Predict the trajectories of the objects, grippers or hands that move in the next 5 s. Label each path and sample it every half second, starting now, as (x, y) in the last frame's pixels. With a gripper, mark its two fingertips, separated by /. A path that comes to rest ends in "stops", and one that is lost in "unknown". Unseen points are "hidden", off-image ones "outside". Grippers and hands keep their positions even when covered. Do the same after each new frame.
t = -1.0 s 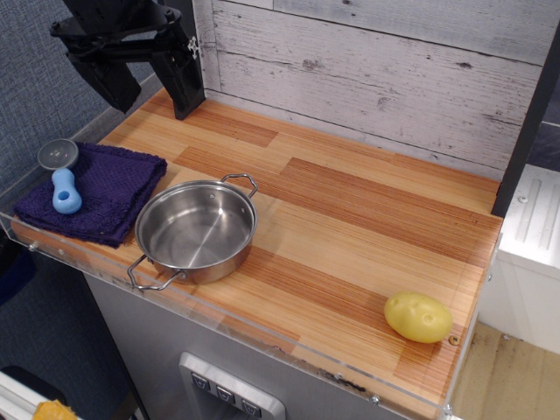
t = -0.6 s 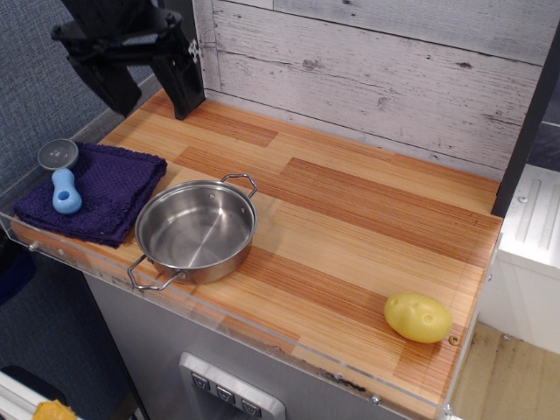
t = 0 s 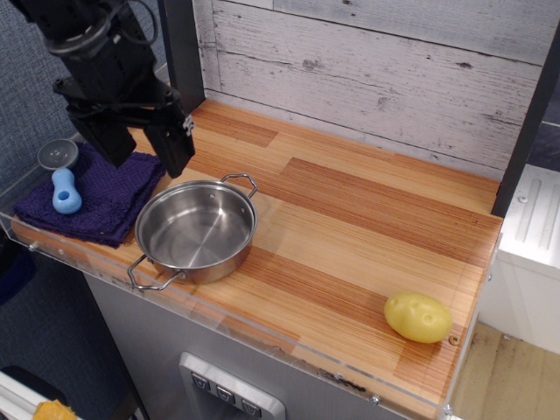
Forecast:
steel pot with two handles: (196, 231) (196, 231) (196, 231) (200, 234) (218, 249) (224, 206) (227, 152) (224, 148) (220, 144) (210, 142) (203, 140)
black robot gripper: (118, 165)/(176, 176) (111, 189)/(166, 202) (115, 220)/(164, 234) (139, 227)/(176, 243) (163, 243)/(175, 249) (168, 201)/(180, 205) (170, 151)/(182, 154) (170, 153)/(182, 154) (170, 155)/(181, 153) (153, 153)/(175, 152) (136, 156)/(180, 153)

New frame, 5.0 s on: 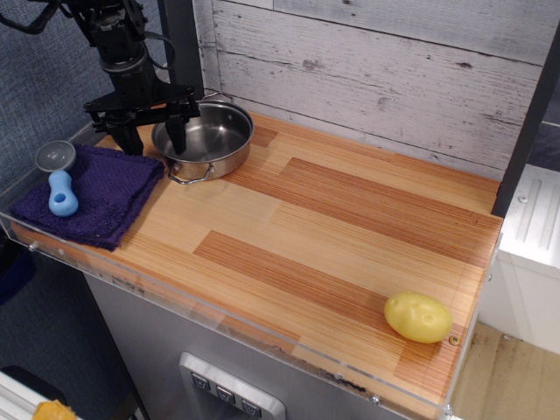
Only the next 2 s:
black robot gripper: (136, 156)/(180, 153) (134, 143)/(189, 138) (134, 122)/(191, 113) (126, 76)/(185, 65) (123, 65)/(182, 53)

